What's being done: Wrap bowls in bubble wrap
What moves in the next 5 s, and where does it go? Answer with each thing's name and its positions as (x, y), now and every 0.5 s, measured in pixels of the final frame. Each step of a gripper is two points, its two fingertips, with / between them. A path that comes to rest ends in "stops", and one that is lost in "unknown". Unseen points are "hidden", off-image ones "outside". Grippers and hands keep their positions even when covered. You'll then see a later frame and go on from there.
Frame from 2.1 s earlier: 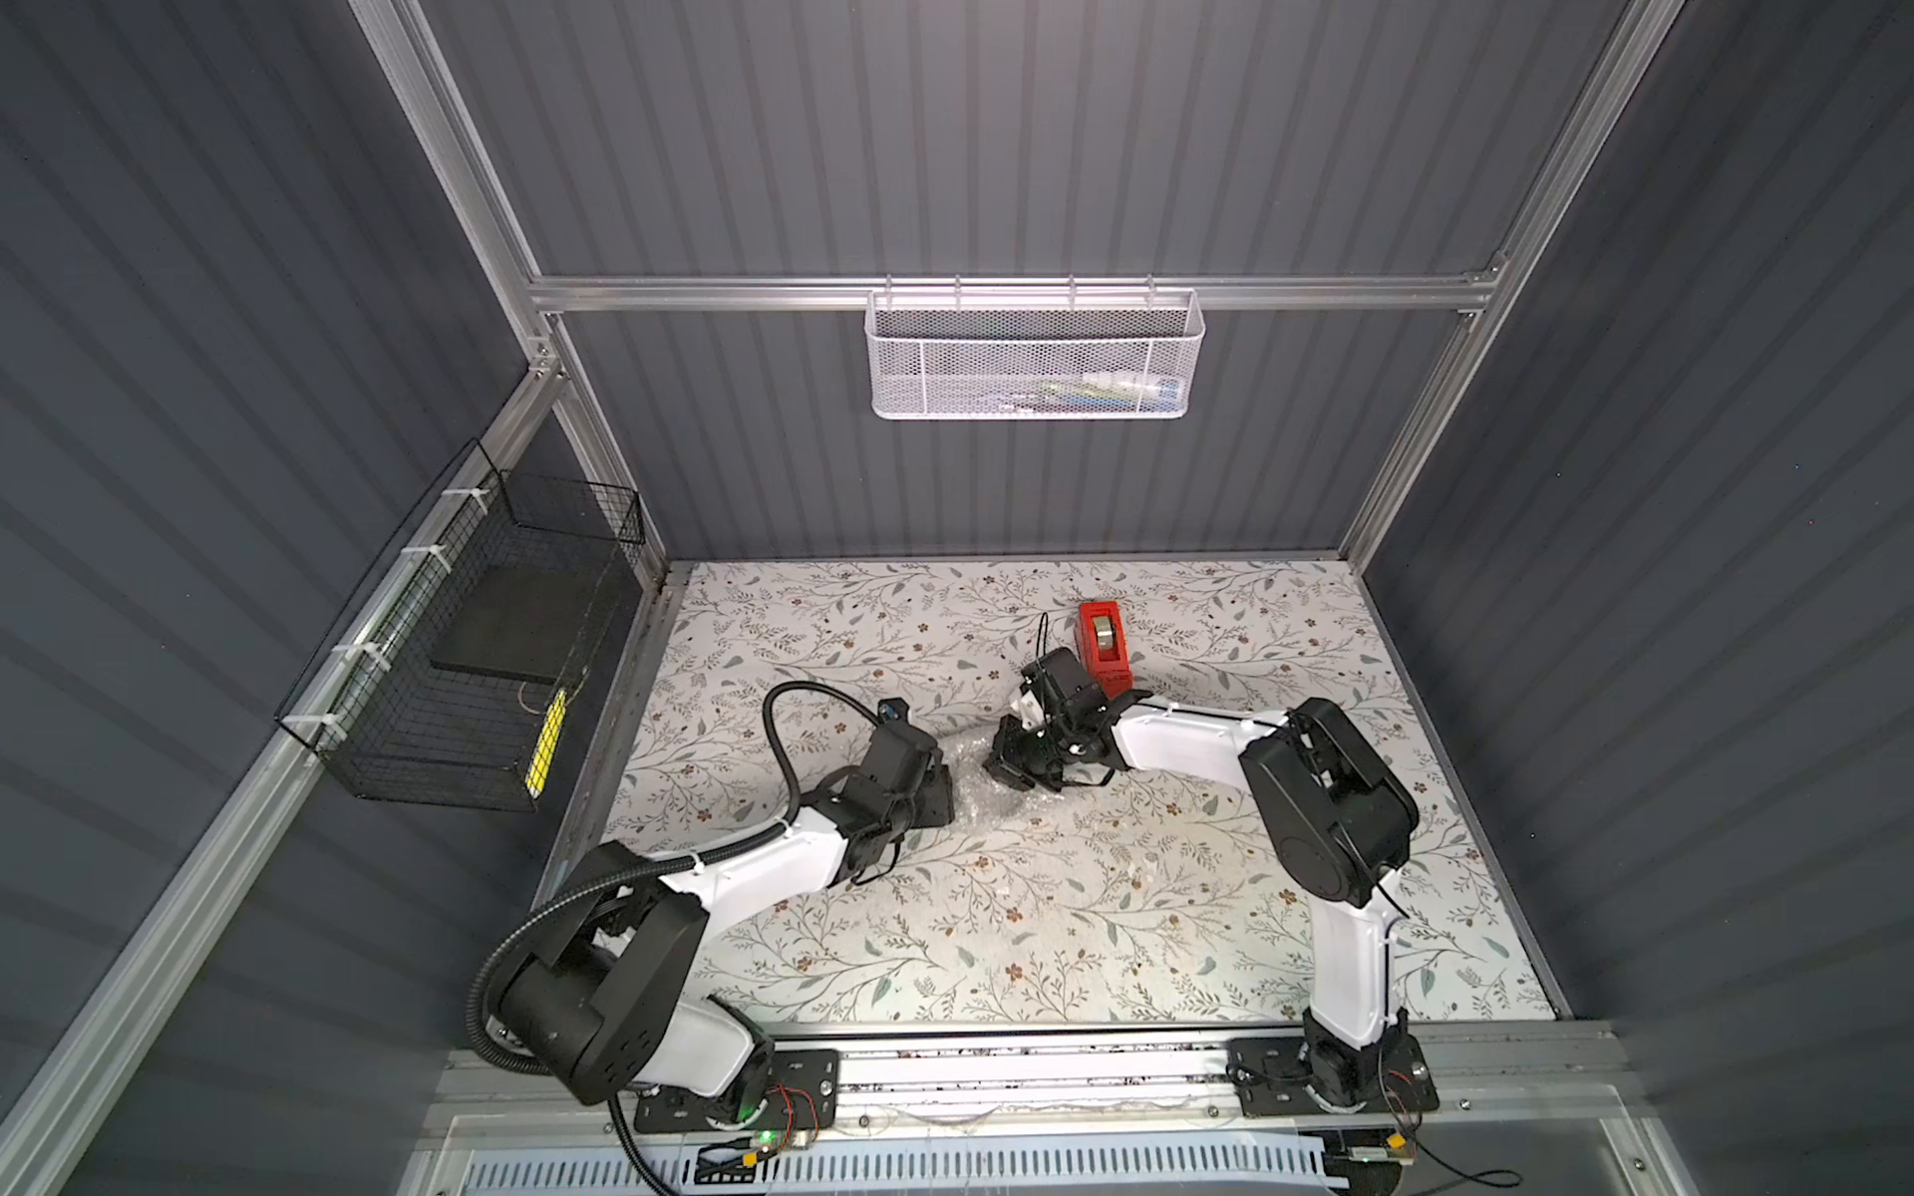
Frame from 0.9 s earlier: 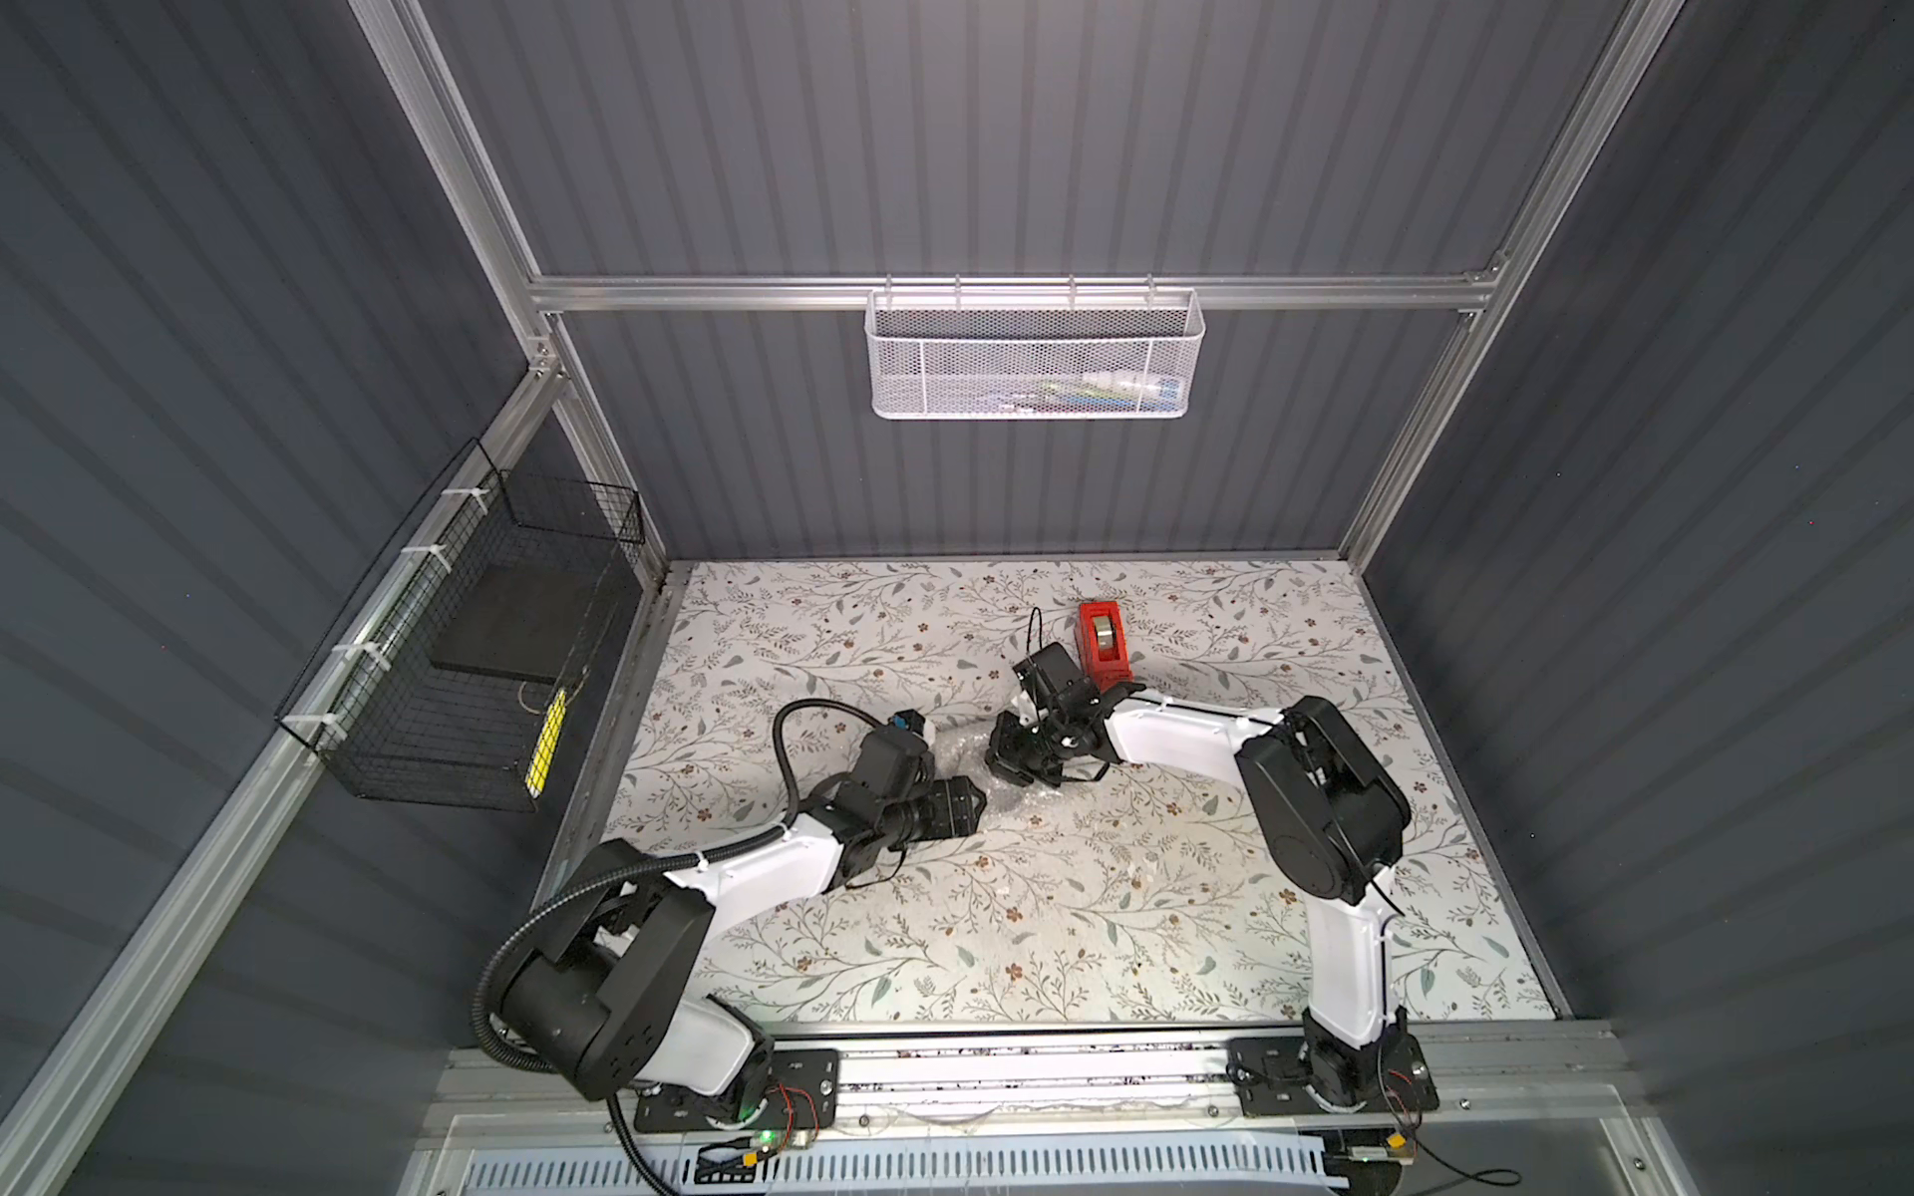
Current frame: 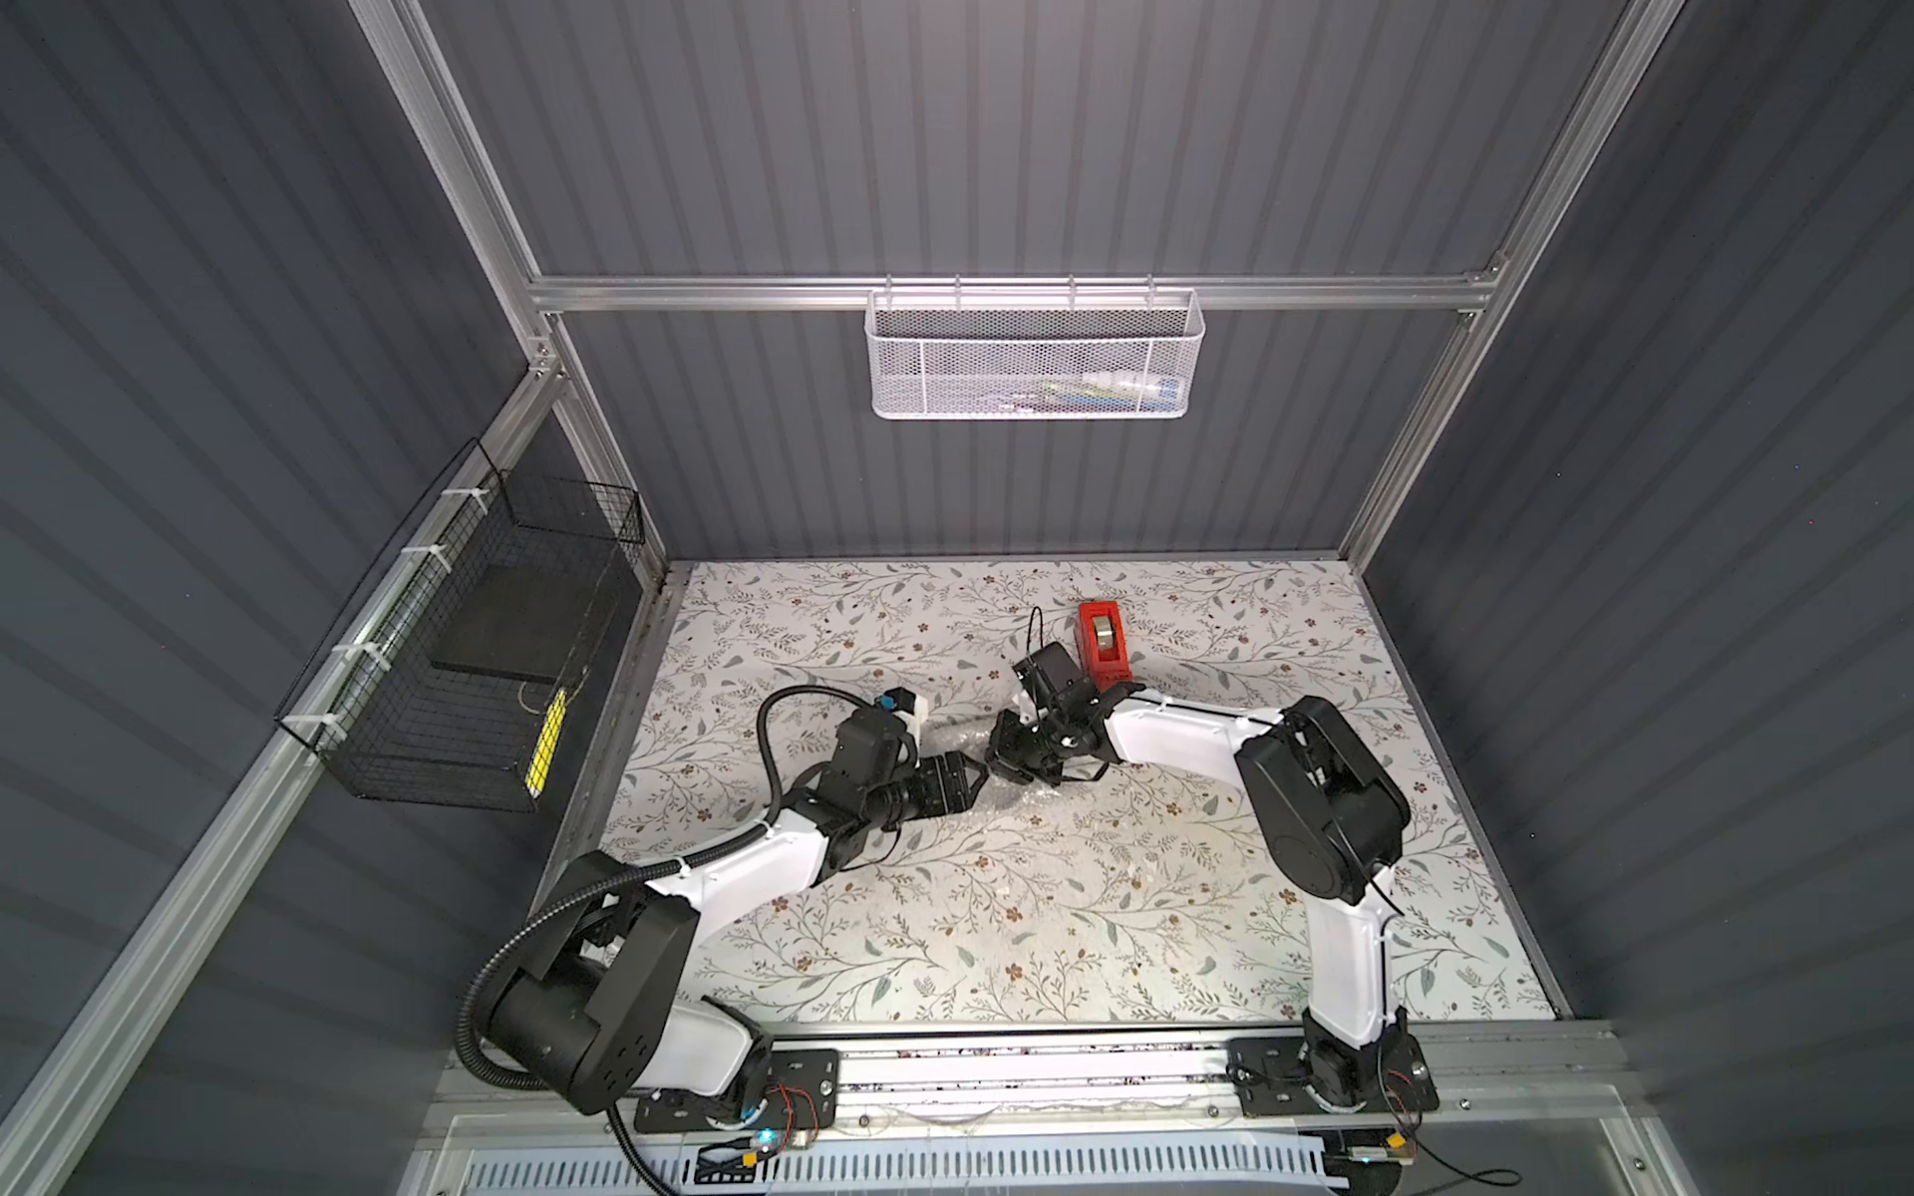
right gripper: (993, 774)/(984, 762) (993, 774)/(984, 762) (993, 774)/(984, 762) (998, 770)/(991, 755) (994, 740)/(986, 727) (1002, 744)/(996, 733) (988, 776)/(982, 767) (985, 762)/(979, 752) (987, 735)/(981, 723) (987, 746)/(981, 737) (979, 755)/(975, 745)

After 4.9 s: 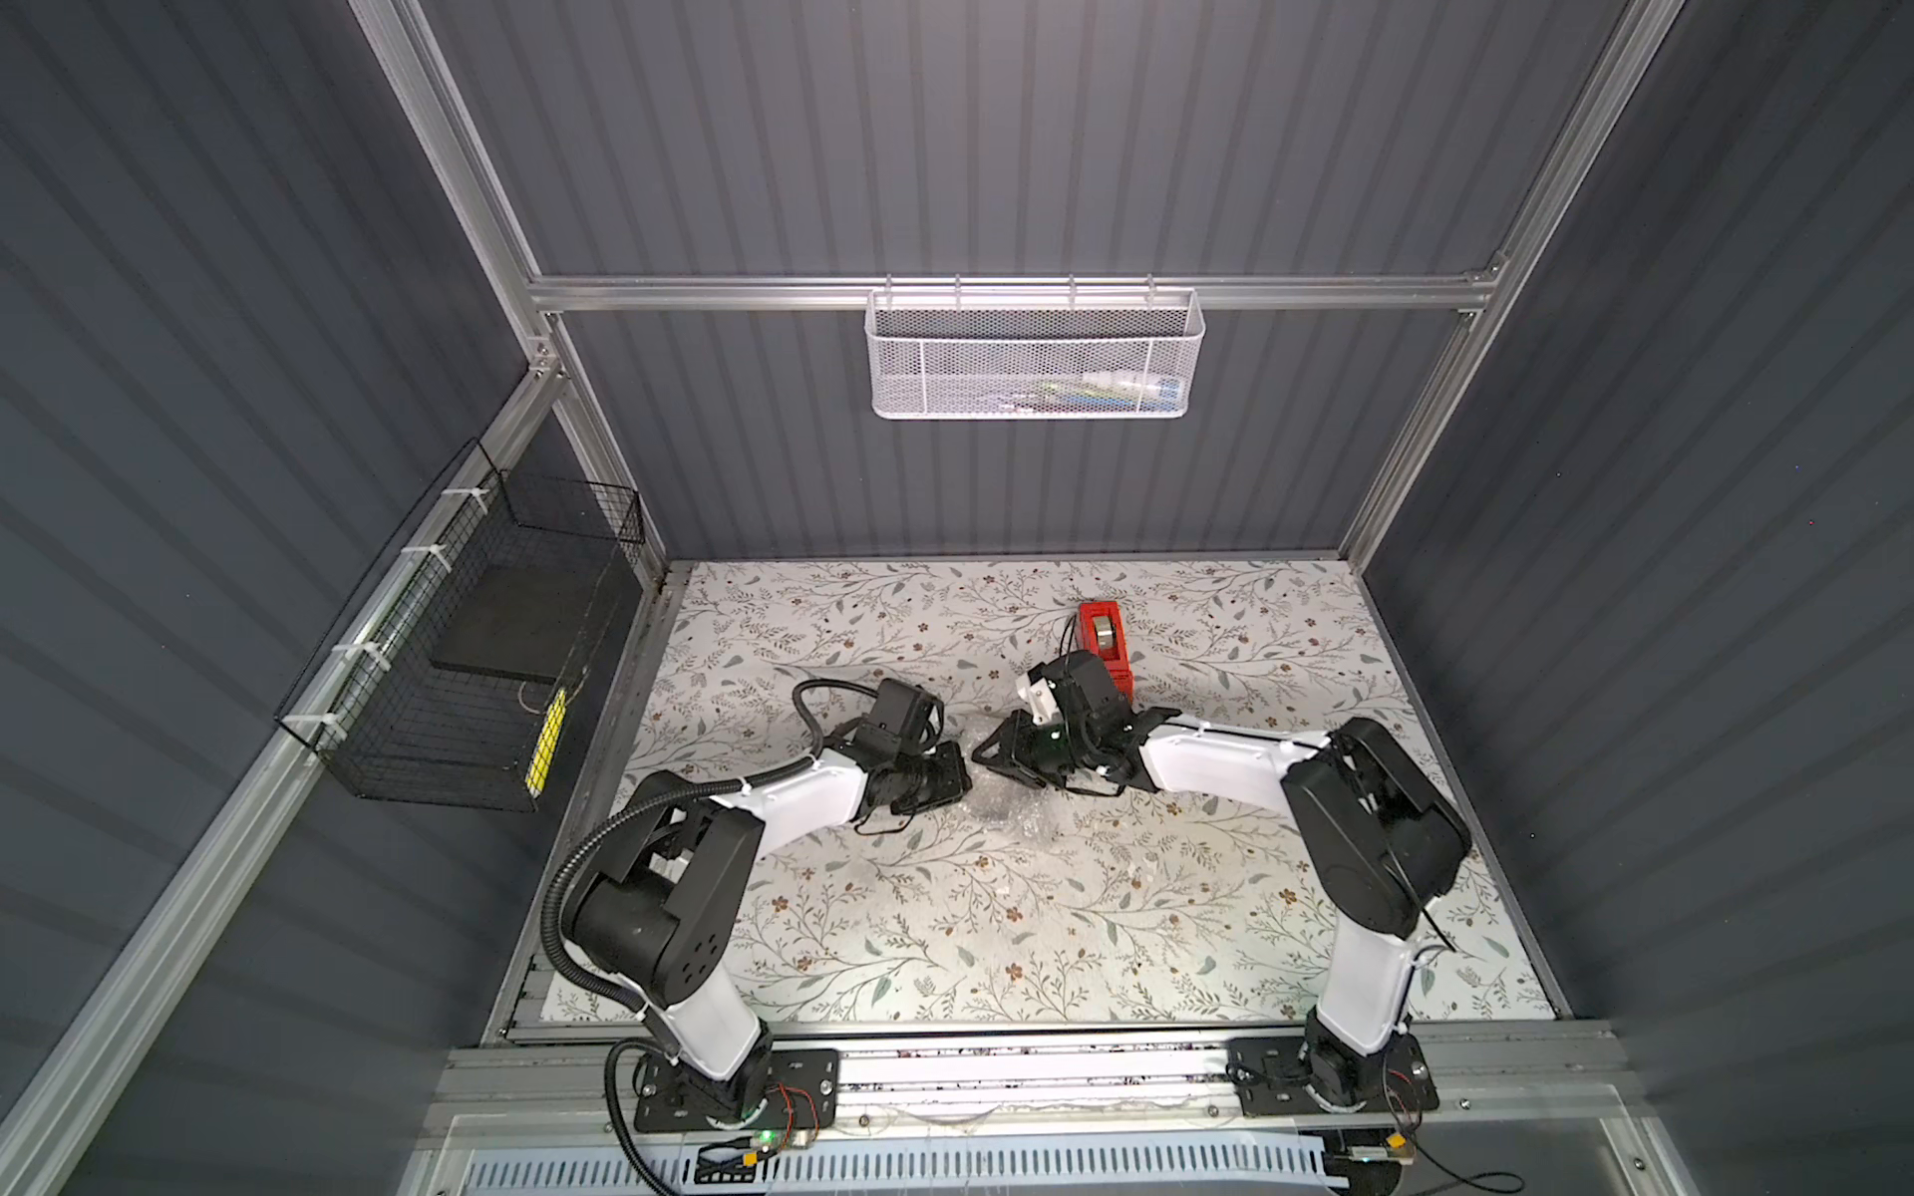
right gripper: (975, 762)/(972, 753) (994, 724)/(989, 713) (1094, 666)/(1087, 654) (1123, 641)/(1120, 629) (1122, 643)/(1119, 631) (1111, 645)/(1107, 633) (1104, 648)/(1101, 639) (1095, 654)/(1092, 648) (1092, 658)/(1089, 649) (1095, 656)/(1092, 649) (1100, 639)/(1097, 633)

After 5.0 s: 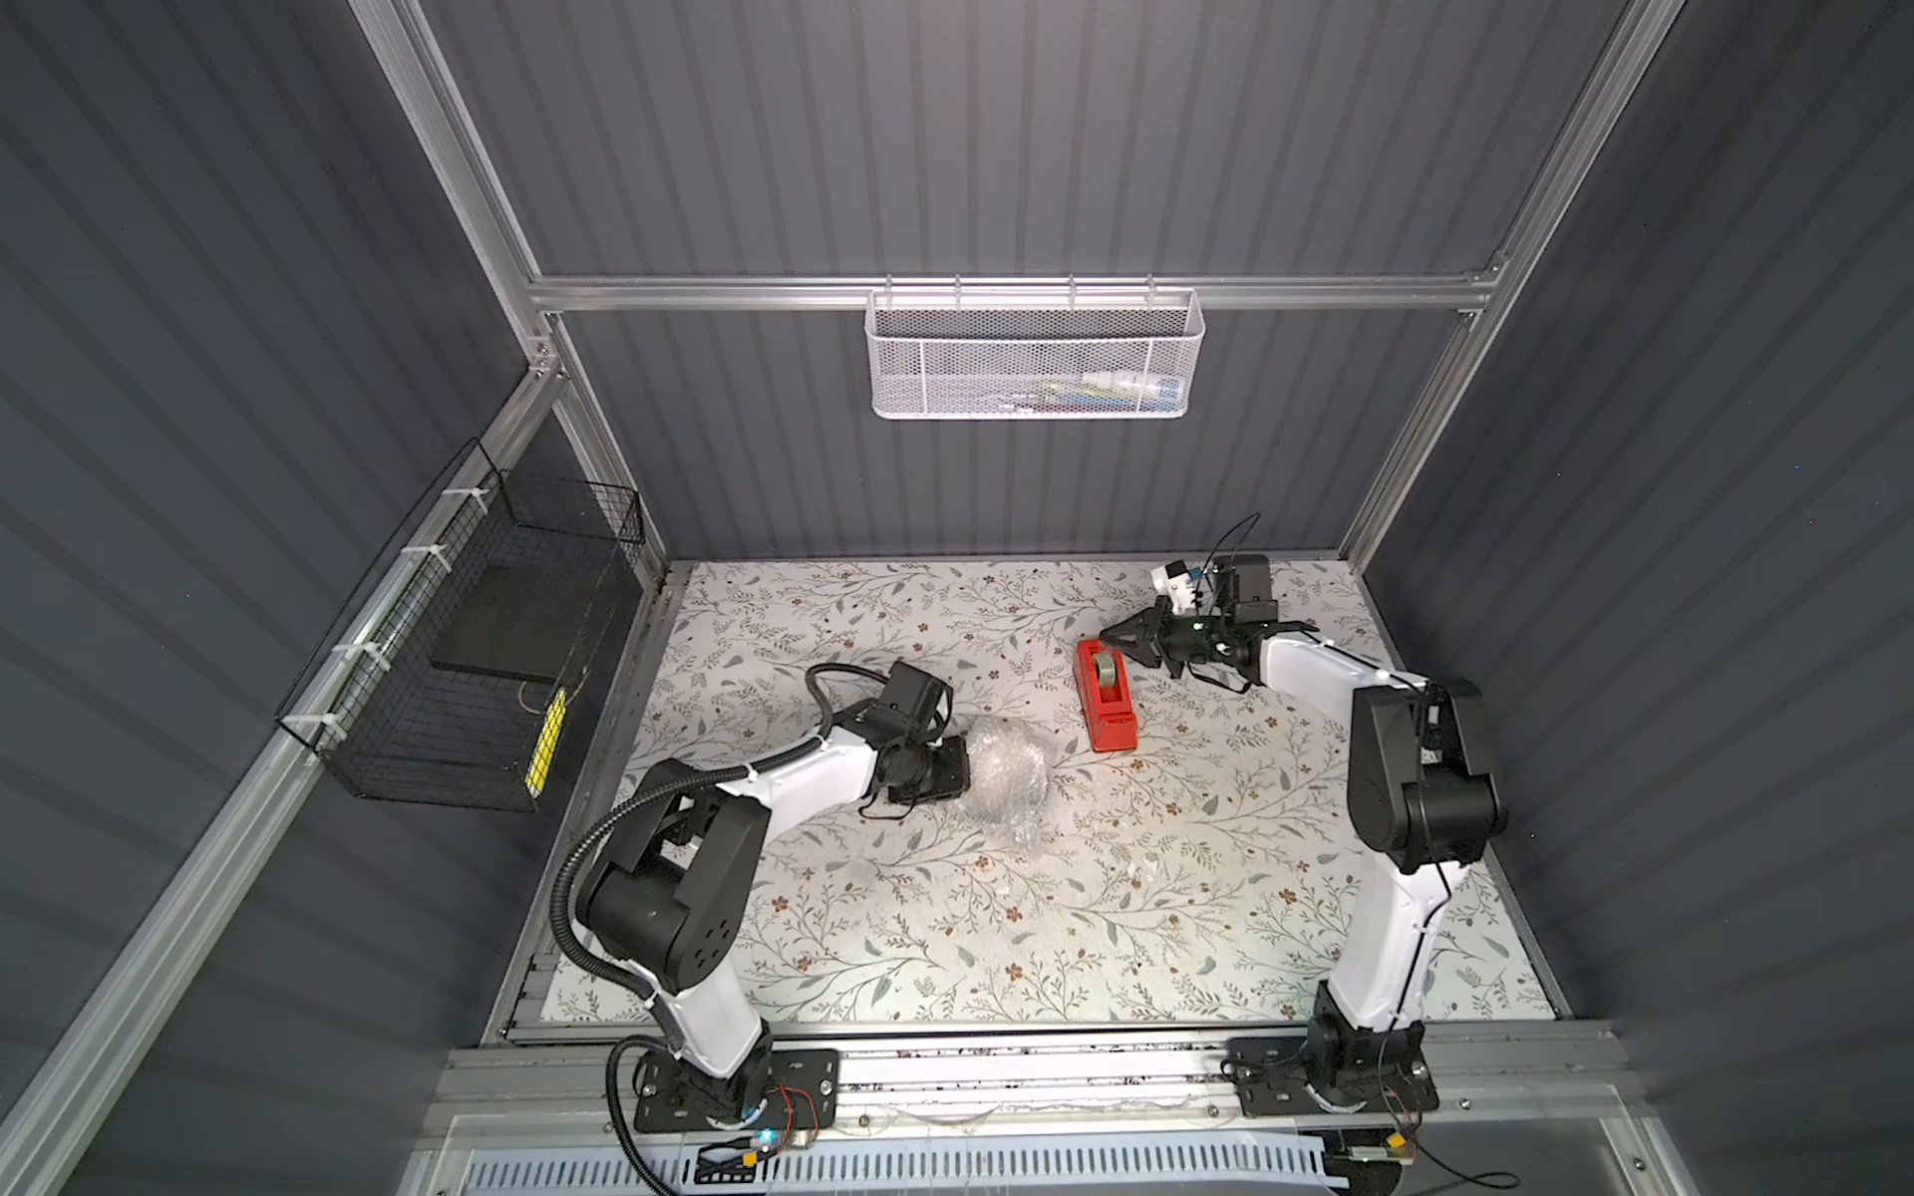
right gripper: (1101, 637)/(1097, 631) (1106, 634)/(1104, 628) (1120, 671)/(1117, 665) (1127, 733)/(1124, 727) (1125, 770)/(1122, 764) (1126, 771)/(1123, 765) (1146, 762)/(1143, 756) (1111, 756)/(1107, 750) (1062, 752)/(1060, 746) (993, 759)/(993, 753) (983, 759)/(983, 753)

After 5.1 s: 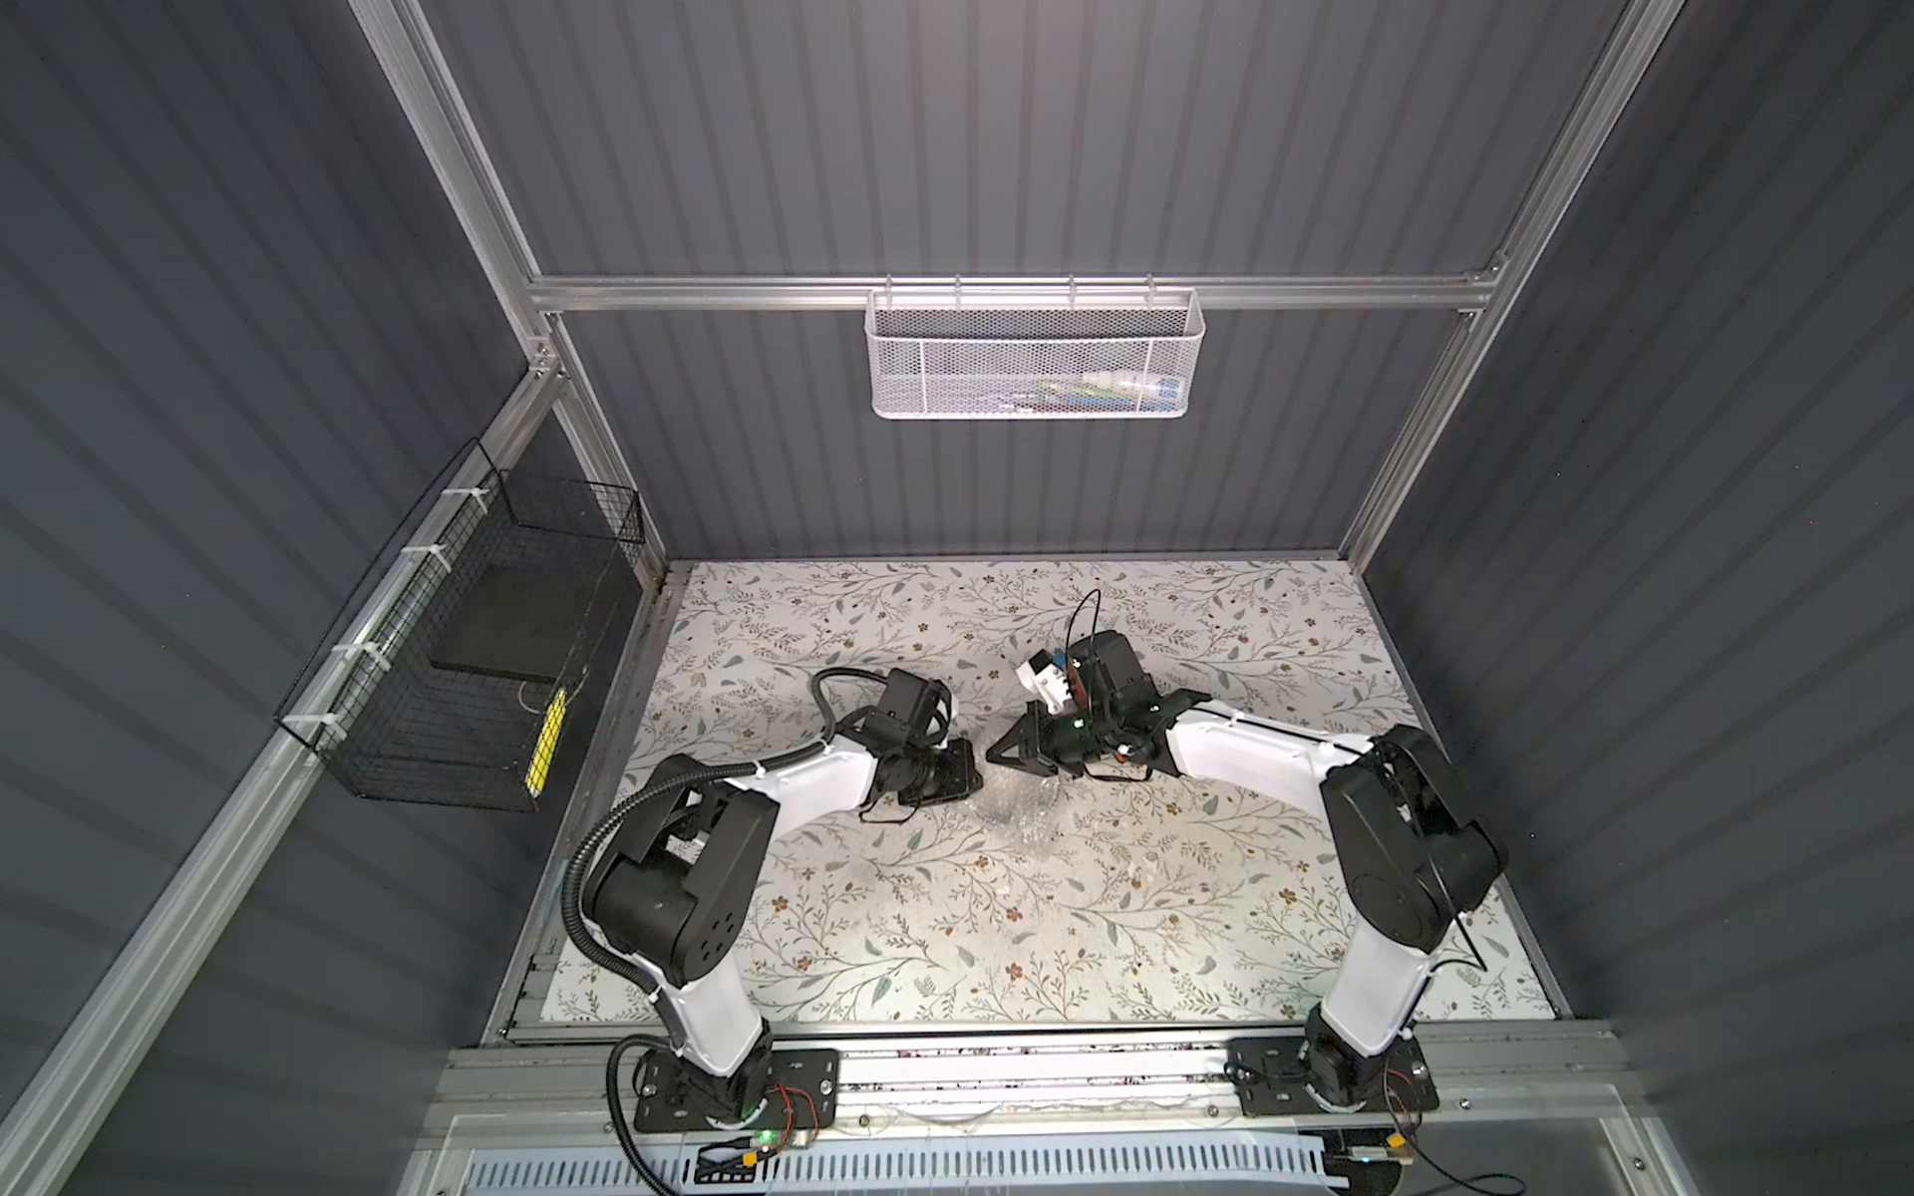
left gripper: (984, 786)/(984, 777) (984, 786)/(984, 777) (984, 786)/(984, 777) (984, 786)/(986, 776) (983, 777)/(986, 761) (981, 761)/(984, 737) (989, 751)/(992, 727) (995, 753)/(998, 729) (998, 753)/(1001, 730) (995, 744)/(1001, 721) (990, 739)/(998, 721)

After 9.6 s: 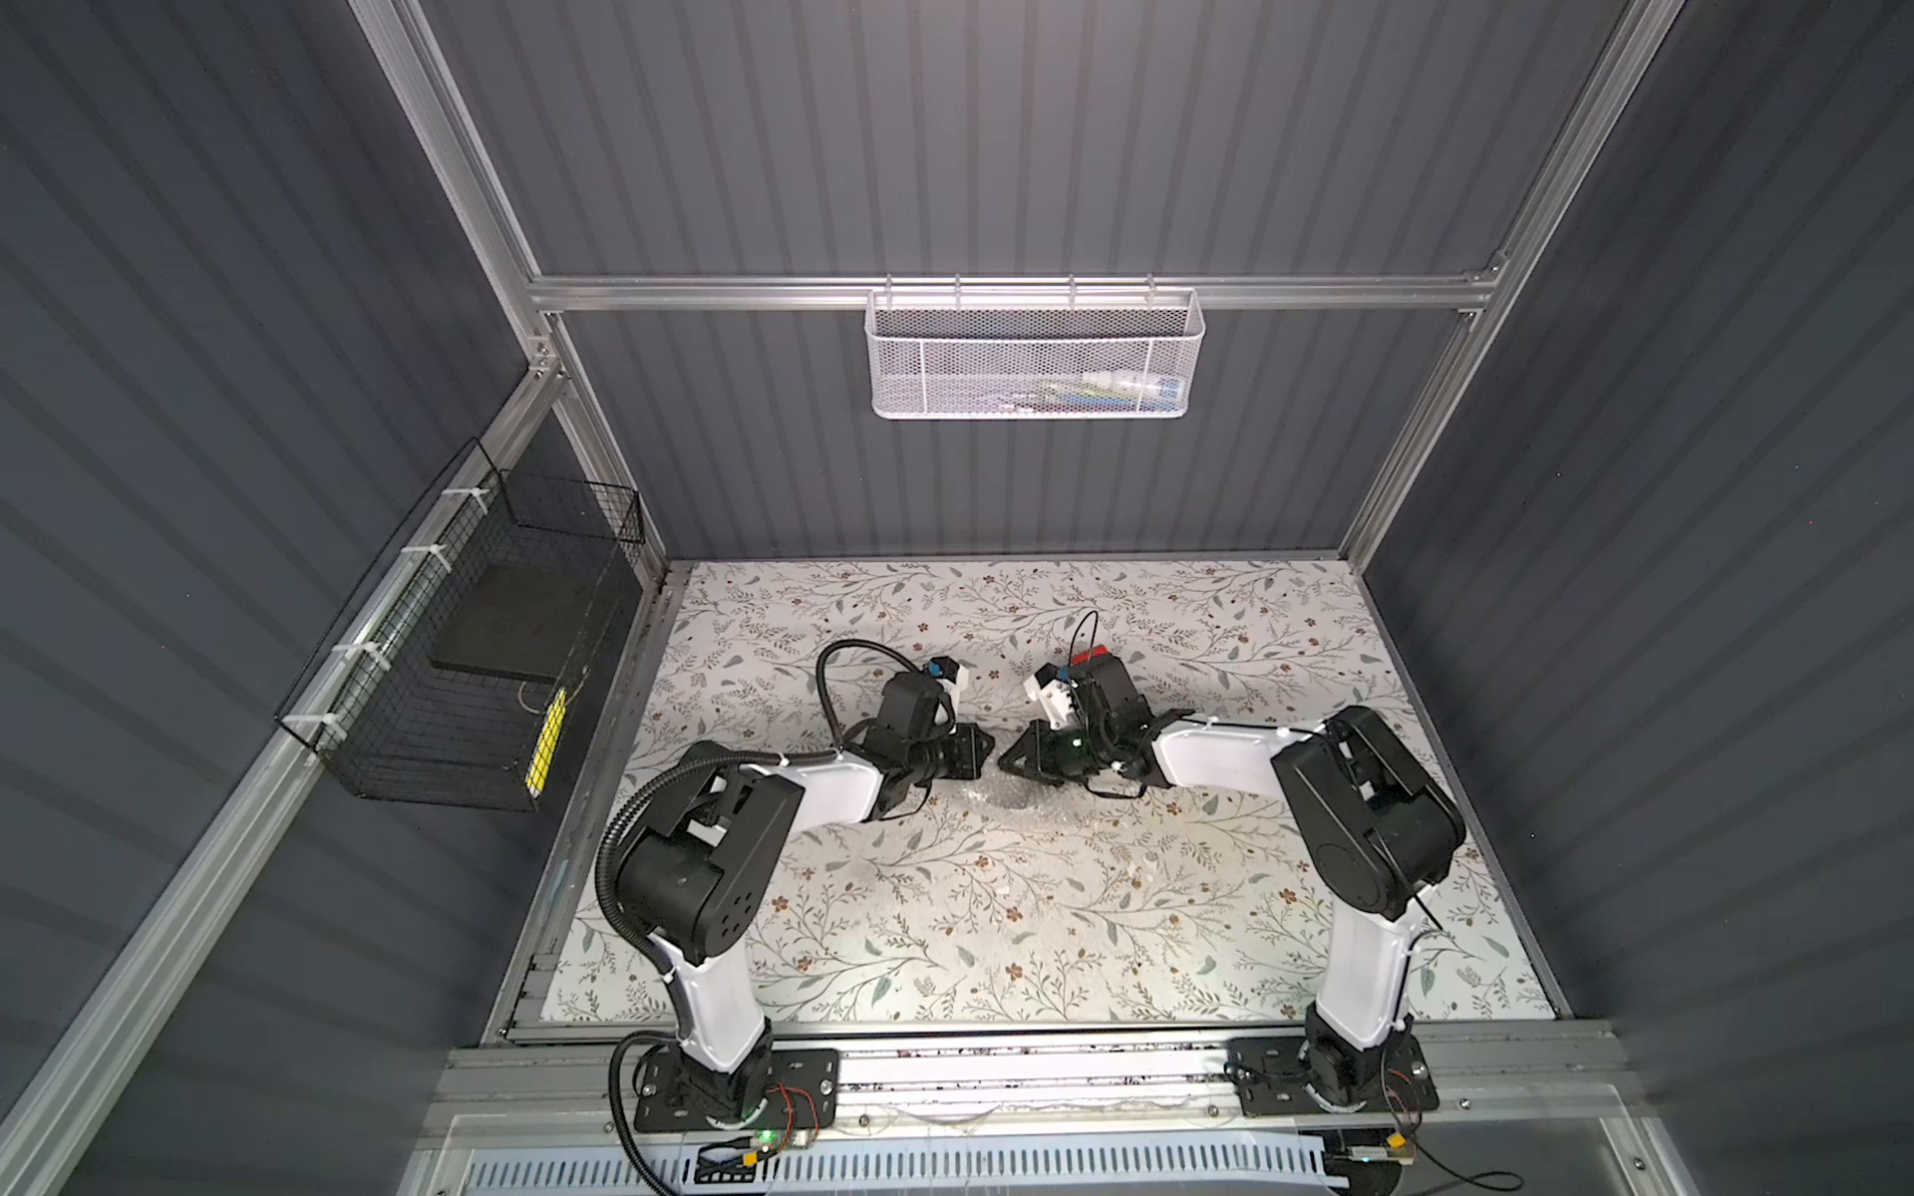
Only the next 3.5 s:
left gripper: (990, 756)/(996, 739) (990, 759)/(996, 739) (987, 750)/(995, 723) (922, 743)/(926, 702) (842, 774)/(842, 729) (828, 777)/(827, 731) stops
right gripper: (999, 768)/(996, 759) (999, 768)/(999, 759) (1008, 757)/(1007, 744) (1097, 738)/(1094, 709) (1212, 756)/(1221, 712) (1232, 755)/(1244, 708) (1241, 747)/(1253, 697) (1244, 745)/(1256, 694)

